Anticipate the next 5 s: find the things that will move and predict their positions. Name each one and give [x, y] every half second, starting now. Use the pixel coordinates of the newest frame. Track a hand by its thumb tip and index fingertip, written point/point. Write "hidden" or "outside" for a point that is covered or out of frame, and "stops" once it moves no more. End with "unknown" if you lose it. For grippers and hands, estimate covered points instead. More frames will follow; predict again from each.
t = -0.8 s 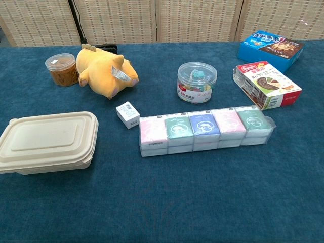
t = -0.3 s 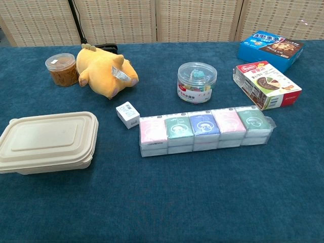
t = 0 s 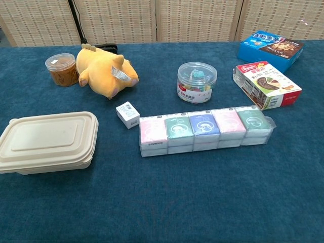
five-fingered robot hand: outside [10, 51]/[21, 15] [76, 43]/[80, 20] [110, 50]/[111, 34] [128, 62]/[127, 45] [138, 76]/[141, 55] [146, 86]/[153, 61] [143, 84]/[148, 60] [132, 70]/[131, 52] [129, 59]/[128, 42] [142, 71]/[144, 52]

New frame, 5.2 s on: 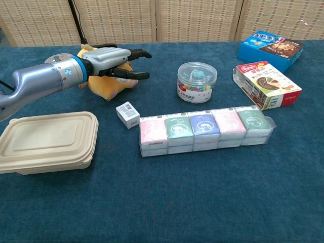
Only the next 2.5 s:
yellow plush toy: [106, 72] [98, 68] [101, 69] [104, 71] stops
five-fingered robot hand: [148, 75]/[150, 57] [129, 64]/[127, 50] [121, 56]/[118, 43] [118, 36]/[116, 22] outside outside

